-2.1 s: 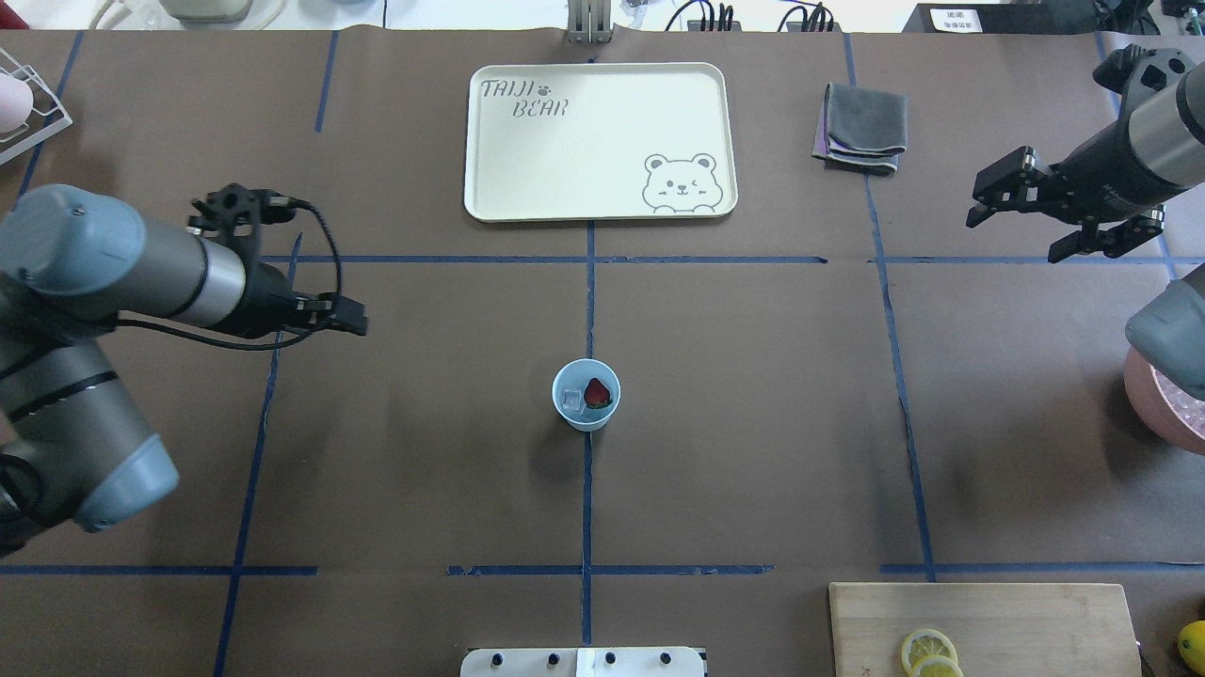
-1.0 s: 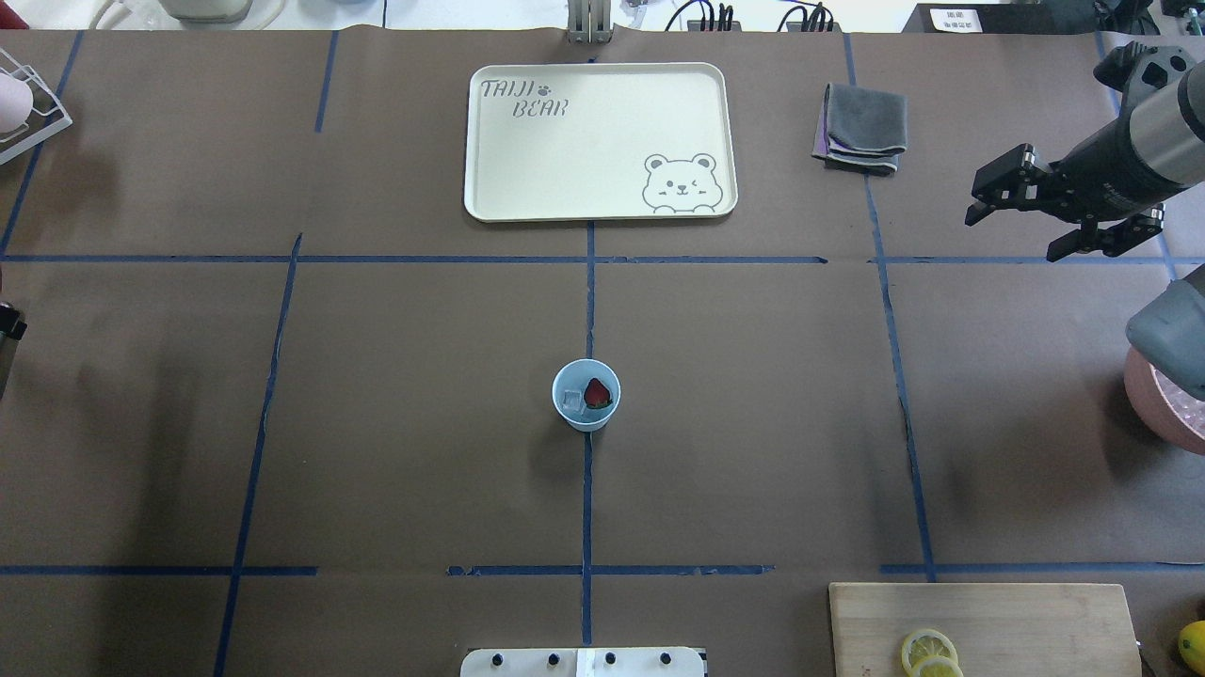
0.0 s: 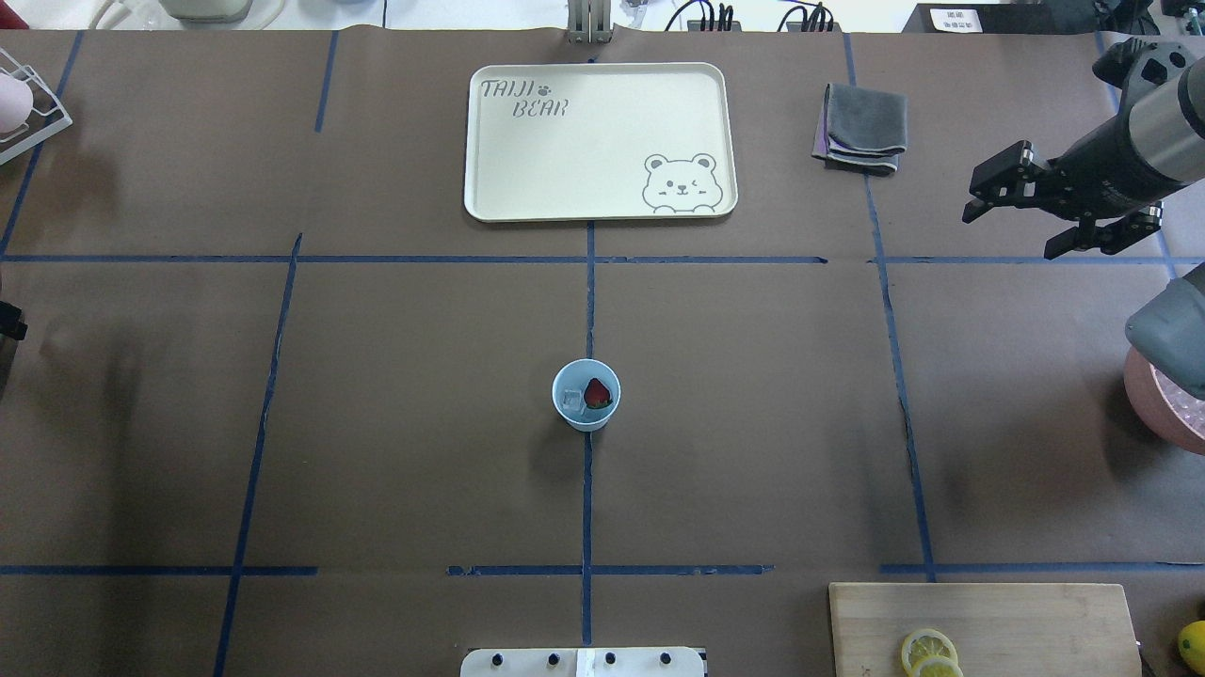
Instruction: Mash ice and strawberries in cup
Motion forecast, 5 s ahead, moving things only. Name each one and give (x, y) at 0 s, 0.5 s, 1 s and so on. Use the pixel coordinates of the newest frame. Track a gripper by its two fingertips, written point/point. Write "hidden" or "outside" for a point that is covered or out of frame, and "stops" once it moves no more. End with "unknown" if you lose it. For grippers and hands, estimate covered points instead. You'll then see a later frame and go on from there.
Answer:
steel muddler with black tip: (2, 346) (2, 346) (2, 346) (14, 351) (77, 332) (245, 248) (403, 269) (560, 295) (594, 318) (586, 305) (603, 313)
robot's left gripper: outside/(22, 335) outside/(23, 336) outside/(20, 336) (14, 330)/(34, 331) (97, 277)/(115, 277) (266, 186)/(282, 187) (467, 216)/(486, 222) (569, 228)/(590, 242) (601, 259)/(624, 275) (591, 246)/(614, 263) (605, 251)/(627, 268)

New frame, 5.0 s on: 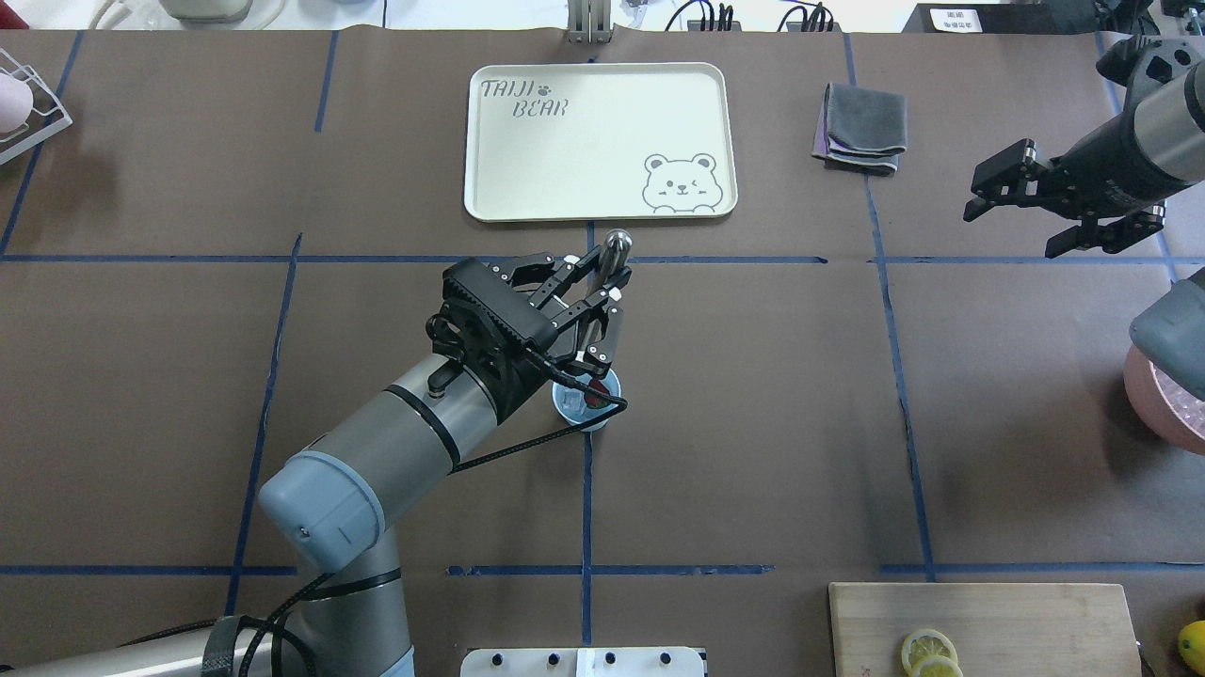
steel muddler with black tip: (604, 314) (610, 337) (610, 350) (606, 351) (609, 348) (581, 321) (520, 272) (460, 224) (256, 272) (108, 317) (57, 356)
robot's left gripper: (606, 253)/(628, 271) (619, 287)/(641, 305) (618, 303)/(638, 320) (613, 308)/(633, 325) (611, 309)/(631, 326) (629, 274)/(652, 292) (584, 209)/(608, 228) (480, 170)/(502, 187) (288, 199)/(308, 211) (107, 265)/(130, 272) (59, 309)/(84, 312)

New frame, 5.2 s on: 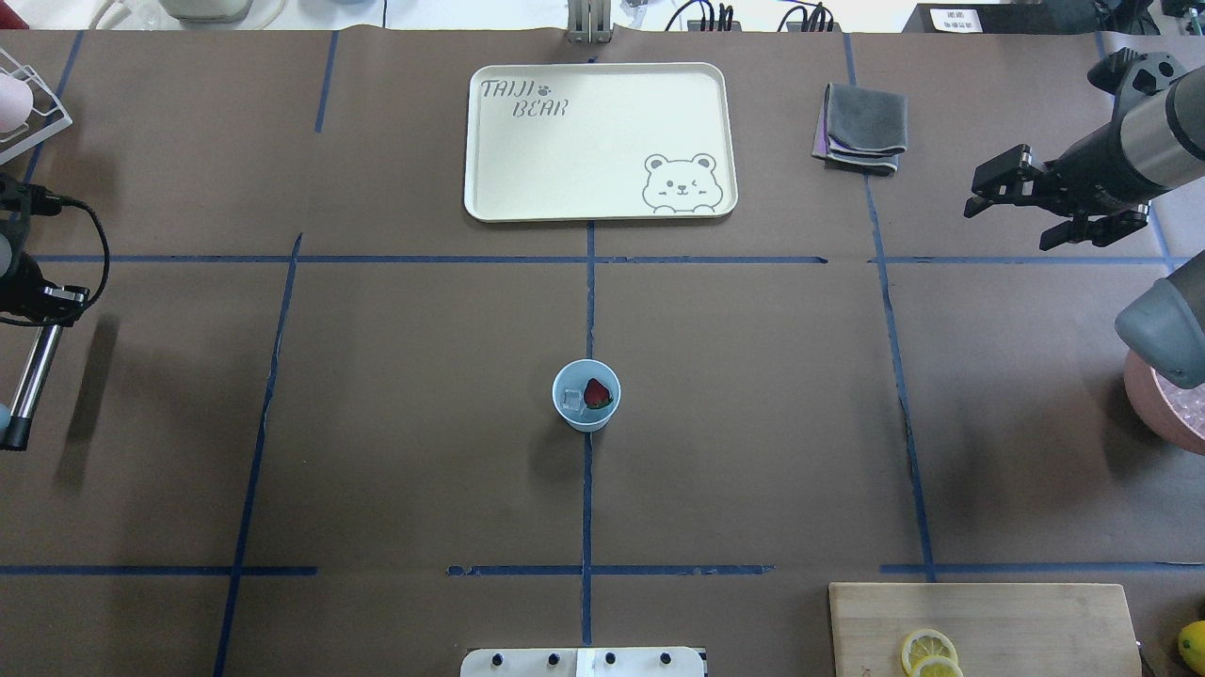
steel muddler with black tip: (38, 370) (20, 377) (8, 372) (3, 366) (2, 364) stops
robot's left gripper: (48, 316)/(72, 319) (32, 321)/(55, 324) (12, 318)/(37, 322) (2, 327)/(27, 330) (2, 332)/(26, 335) outside/(31, 335) outside/(52, 327) outside/(16, 267) outside outside outside
robot's right gripper: (969, 213)/(1039, 242) (970, 213)/(1040, 242) (969, 213)/(1039, 242) (969, 212)/(1039, 242) (969, 212)/(1039, 242) (969, 212)/(1038, 241) (971, 210)/(1041, 240) (1020, 187)/(1092, 215) (1155, 163)/outside outside outside

